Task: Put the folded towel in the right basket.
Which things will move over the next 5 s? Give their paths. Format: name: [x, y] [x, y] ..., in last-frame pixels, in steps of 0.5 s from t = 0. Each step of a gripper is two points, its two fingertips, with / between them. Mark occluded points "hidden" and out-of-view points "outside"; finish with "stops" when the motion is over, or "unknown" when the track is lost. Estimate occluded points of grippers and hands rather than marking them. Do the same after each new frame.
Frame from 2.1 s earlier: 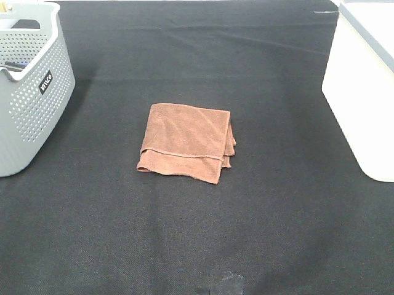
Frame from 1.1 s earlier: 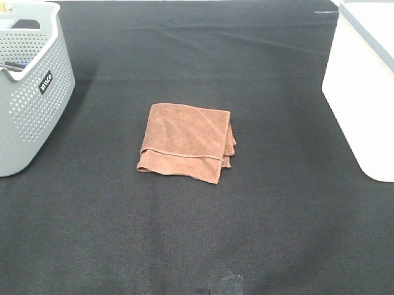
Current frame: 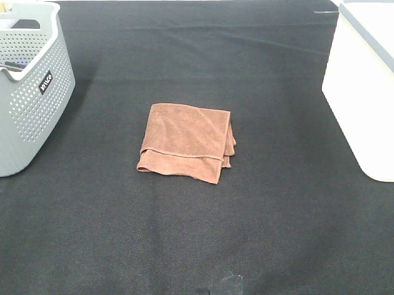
folded brown towel: [186, 142] [186, 142] [186, 142] [186, 142] [186, 142] [186, 142] [186, 142] [186, 142] [185, 142] [174, 142] [174, 151]
black robot gripper: outside outside outside outside outside outside [230, 113]/[273, 134] [218, 122]/[258, 141] [209, 128]/[246, 146] [164, 138]/[199, 146] [167, 154]/[181, 152]

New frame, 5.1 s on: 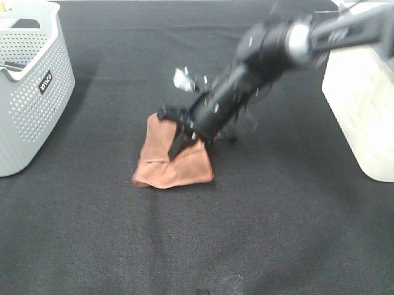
folded brown towel: [174, 154] [252, 42] hidden hidden hidden hidden hidden hidden hidden hidden hidden

